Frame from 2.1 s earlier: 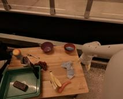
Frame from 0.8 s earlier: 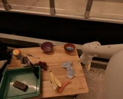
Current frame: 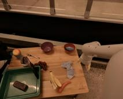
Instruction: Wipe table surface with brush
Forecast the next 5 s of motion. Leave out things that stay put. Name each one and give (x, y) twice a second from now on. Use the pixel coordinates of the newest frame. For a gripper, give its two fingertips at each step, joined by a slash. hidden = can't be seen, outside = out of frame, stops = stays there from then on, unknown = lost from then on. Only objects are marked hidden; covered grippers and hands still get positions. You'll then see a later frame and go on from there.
robot's right gripper: (78, 62)/(89, 69) (73, 61)/(84, 66) (59, 60)/(71, 63) (51, 60)/(63, 61) (51, 60)/(63, 61) (41, 60)/(54, 59) (29, 65)/(42, 61) (27, 66)/(40, 61) (26, 64)/(38, 60) (27, 66)/(39, 61) (27, 66)/(35, 63)

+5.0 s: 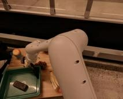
black-handled brush: (31, 67) (30, 66) (30, 63) (32, 60) (43, 59) (52, 57) (53, 58) (54, 57) (54, 57) (55, 59) (57, 61)
robot's right gripper: (27, 66)/(35, 63) (30, 64)/(32, 64) (29, 61)/(30, 61) (31, 57)/(32, 57) (44, 57)/(45, 57) (54, 56)/(55, 55) (54, 56)/(55, 56) (55, 56)/(55, 56) (55, 56)/(56, 56) (55, 57)/(56, 57) (58, 60)/(58, 60)

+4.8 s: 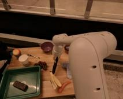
black-handled brush: (56, 61) (58, 62) (56, 61) (55, 62) (57, 62) (58, 61) (53, 61) (56, 63) (58, 62) (56, 61) (54, 62)
robot's right gripper: (56, 59)/(57, 59) (59, 60)/(59, 60) (58, 58)/(59, 58) (54, 61)/(55, 60) (59, 63)/(59, 63) (59, 59)/(60, 59) (52, 60)/(53, 60) (57, 62)/(58, 62) (60, 60)/(61, 60) (53, 58)/(54, 58) (52, 60)/(52, 59)

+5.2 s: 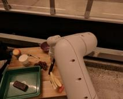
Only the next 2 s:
black-handled brush: (53, 63) (59, 63) (56, 61) (50, 61) (55, 63)
robot's right gripper: (54, 60)/(54, 60) (61, 61)/(61, 61) (57, 59)/(58, 59) (50, 59)/(51, 59) (55, 61)/(56, 61)

